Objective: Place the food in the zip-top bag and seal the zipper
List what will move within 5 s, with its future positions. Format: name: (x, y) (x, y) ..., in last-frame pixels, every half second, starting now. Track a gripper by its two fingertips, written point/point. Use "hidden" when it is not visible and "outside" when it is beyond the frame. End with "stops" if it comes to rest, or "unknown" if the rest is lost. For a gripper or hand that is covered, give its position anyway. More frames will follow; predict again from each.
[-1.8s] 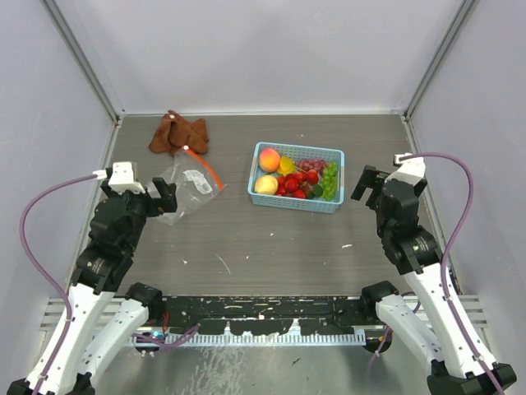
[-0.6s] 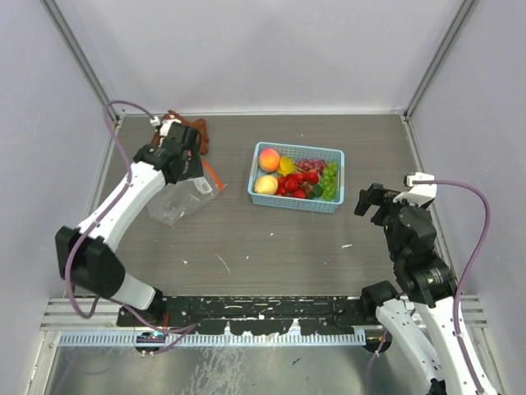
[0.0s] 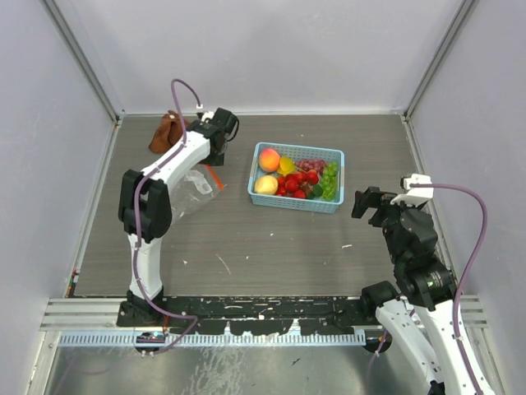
clear zip-top bag with orange zipper: (186, 187) (185, 187) (178, 193) (187, 208) (203, 221) (211, 229) (220, 232) (226, 229) (229, 229) stops
robot's left gripper: (188, 162)/(209, 164) (193, 166)/(208, 169) (193, 182)/(194, 182) (192, 182)/(193, 182) (210, 199)/(211, 199) (224, 210)/(225, 210) (230, 213)/(231, 213) (230, 214)/(231, 215) (229, 217)/(238, 221) (236, 217)/(242, 220) (218, 206)/(219, 207)
robot's right gripper: (358, 191)/(391, 195) (355, 191)/(388, 194) (343, 194)/(375, 194) (320, 196)/(348, 196) (291, 200)/(315, 201) (259, 197)/(283, 201) (244, 200)/(264, 206) (250, 208)/(258, 210) (257, 212)/(257, 212) (258, 213)/(258, 213) (274, 215)/(274, 215)

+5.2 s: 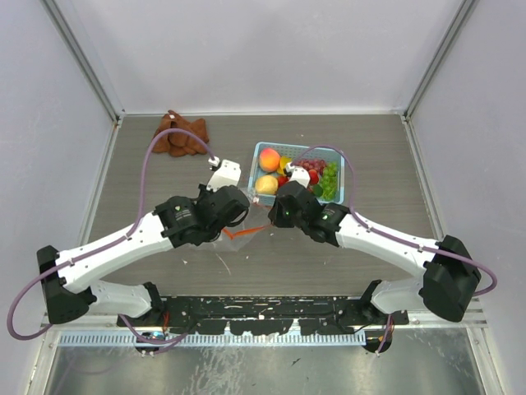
clear zip-top bag with orange zipper: (232, 225) (219, 223) (206, 218) (208, 211) (212, 209) (216, 213) (218, 214) (221, 214) (224, 213) stops
light blue fruit basket: (297, 177) (297, 177) (297, 177) (297, 178) (304, 184) (311, 189) stops
pale yellow pear: (266, 185) (265, 185) (265, 185) (266, 186) (274, 191) (280, 196) hidden hidden hidden hidden hidden
orange-red peach: (269, 160) (269, 160) (269, 160) (269, 160) (276, 166) (284, 171) hidden hidden hidden hidden hidden
yellow star fruit: (286, 165) hidden (286, 165) (287, 166) (294, 171) (303, 178) stops
robot's left gripper: (212, 203)/(213, 203) (208, 202)/(209, 202) (204, 192)/(205, 192) (209, 186)/(209, 186) (211, 181)/(212, 181) (216, 188)/(217, 188) (223, 193)/(224, 194) (227, 195)/(227, 195) (224, 194)/(225, 194) (219, 193)/(230, 196) (226, 191)/(228, 192)
robot's right gripper: (271, 214)/(273, 214) (259, 207)/(280, 202) (298, 181)/(325, 180) (311, 189)/(336, 193) (319, 201)/(345, 207) (328, 202)/(356, 208) (277, 193)/(303, 195) (243, 198)/(266, 200) (254, 205)/(255, 205) stops

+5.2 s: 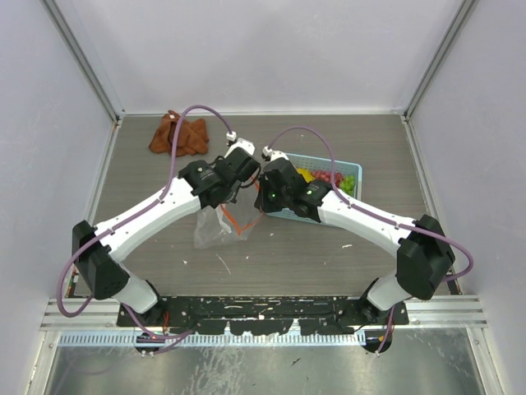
clear zip-top bag with orange zipper: (228, 215) (229, 212) (224, 214) (215, 217) stops
pale yellow pear: hidden hidden (281, 196) (280, 196) (280, 196) (281, 197) (283, 196) (284, 191) (272, 187) (252, 189) (243, 200)
robot's left gripper: (222, 189)/(223, 190) (211, 186)/(212, 186) (212, 190)/(213, 190) (212, 192)/(213, 193) (212, 193)/(213, 193) (212, 193)/(213, 193) (212, 193)/(213, 193) (213, 193)/(214, 194) (217, 195)/(218, 195) (222, 199)/(223, 199) (224, 200)/(225, 200)
robot's right gripper: (257, 204)/(258, 204) (270, 199)/(271, 199) (253, 199)/(264, 196) (256, 187)/(277, 182) (273, 190)/(297, 184) (273, 205)/(293, 194) (272, 208)/(290, 197) (275, 198)/(294, 185) (258, 192)/(279, 175) (243, 199)/(265, 180) (233, 213)/(253, 192)

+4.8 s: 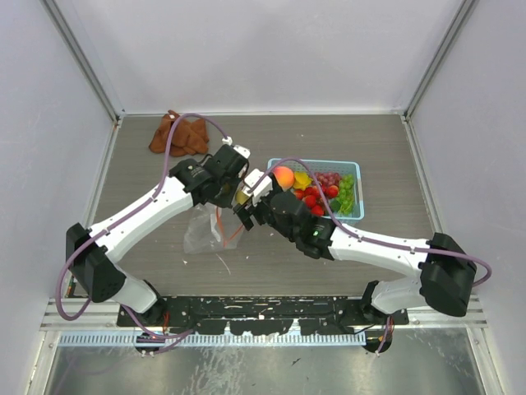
pale yellow pear: (246, 196) (238, 207) (224, 217) (212, 225) stops
orange-red peach: (283, 178) (283, 178) (283, 178) (283, 178) (282, 178) (282, 178) (281, 179) (280, 179) (281, 178) (282, 179) (263, 180)
robot's right gripper: (237, 207)/(257, 186) (229, 223)/(246, 202) (225, 225)/(245, 202) (233, 212)/(256, 191) (274, 189)/(301, 177) (282, 184)/(307, 172) (273, 187)/(294, 171) (272, 190)/(290, 173) (273, 189)/(289, 174) (274, 184)/(293, 170) (263, 181)/(284, 167)

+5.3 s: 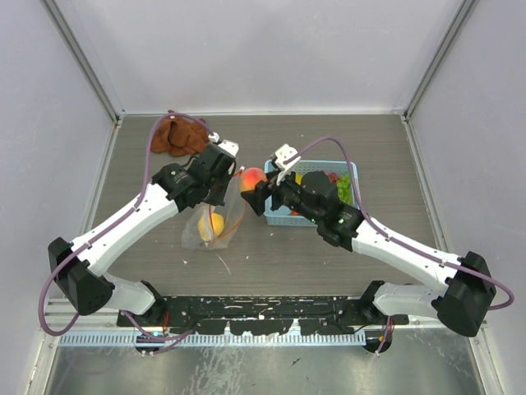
clear zip-top bag with orange zipper: (216, 214) (216, 213) (218, 215) (220, 215) (221, 215) (222, 215) (224, 211) (228, 203) (226, 204) (220, 210) (220, 205)
pale yellow pear: (211, 226) (213, 226) (211, 227) (212, 227) (212, 228) (212, 229) (218, 228) (228, 226) (223, 226) (204, 230) (200, 219)
orange-red peach: (252, 180) (237, 190) (234, 200) (234, 202) (231, 216) (228, 225) (230, 221) (232, 216) (228, 216) (219, 220) (218, 215)
robot's left gripper: (217, 195)/(218, 195) (217, 194)/(218, 194) (220, 194)/(221, 194) (222, 195)/(223, 195) (222, 195)/(223, 196) (221, 194)/(222, 195) (220, 194)/(221, 194) (215, 190)/(216, 190) (202, 191)/(203, 191) (204, 193)/(205, 193) (203, 182)/(203, 182)
robot's right gripper: (244, 191)/(264, 174) (226, 202)/(244, 184) (226, 212)/(243, 196) (224, 206)/(245, 191) (225, 203)/(249, 189) (242, 201)/(267, 192) (246, 212)/(258, 210) (241, 193)/(242, 193) (258, 177)/(259, 177) (245, 190)/(246, 190) (254, 197)/(258, 196)

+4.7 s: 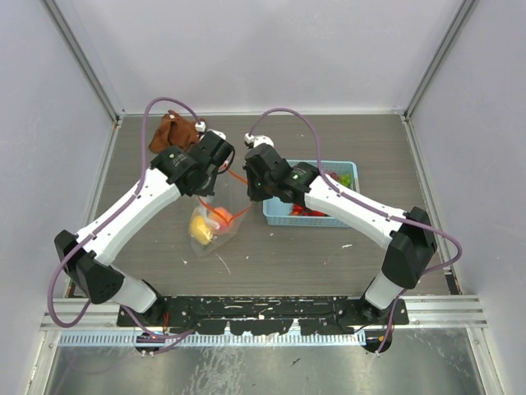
pale yellow pear: (201, 230) (200, 214) (203, 216) (208, 217) (210, 218) stops
yellow star fruit: hidden hidden (297, 184) (297, 184) hidden hidden hidden hidden hidden (230, 197) (230, 197)
robot's left gripper: (200, 188)/(201, 188) (204, 182)/(205, 182) (205, 186)/(206, 186) (204, 187)/(205, 187) (206, 188)/(207, 188) (206, 188)/(207, 188) (206, 188)/(207, 188) (207, 188)/(208, 188) (210, 189)/(211, 190) (210, 190)/(211, 190) (214, 191)/(215, 191)
robot's right gripper: (250, 192)/(252, 192) (250, 191)/(260, 189) (266, 179)/(285, 176) (280, 178)/(303, 176) (284, 186)/(308, 183) (285, 188)/(303, 185) (286, 182)/(304, 180) (279, 182)/(298, 180) (239, 189)/(258, 184) (218, 203)/(236, 199) (220, 202)/(239, 200)

